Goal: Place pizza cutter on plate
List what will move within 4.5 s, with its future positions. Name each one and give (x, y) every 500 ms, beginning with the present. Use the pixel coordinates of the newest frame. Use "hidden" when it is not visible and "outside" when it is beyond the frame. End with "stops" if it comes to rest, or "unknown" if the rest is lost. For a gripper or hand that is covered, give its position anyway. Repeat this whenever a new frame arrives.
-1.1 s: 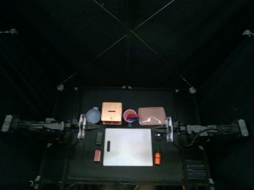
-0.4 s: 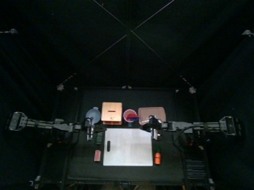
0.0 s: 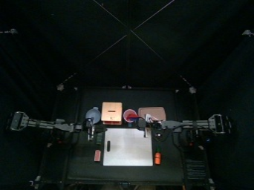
pizza cutter with blue handle and red wheel: (132, 119) (132, 119) (132, 119) (133, 118) (133, 117) (134, 117) (142, 118) (149, 116) (151, 115) (151, 119)
red plastic utensil: (132, 116) (132, 116) (131, 115) (130, 115) (128, 114) stops
robot's right gripper: (138, 126) (136, 124) (135, 121) (136, 120) (134, 118) (139, 117) (150, 119) (157, 116) (157, 115) (159, 113)

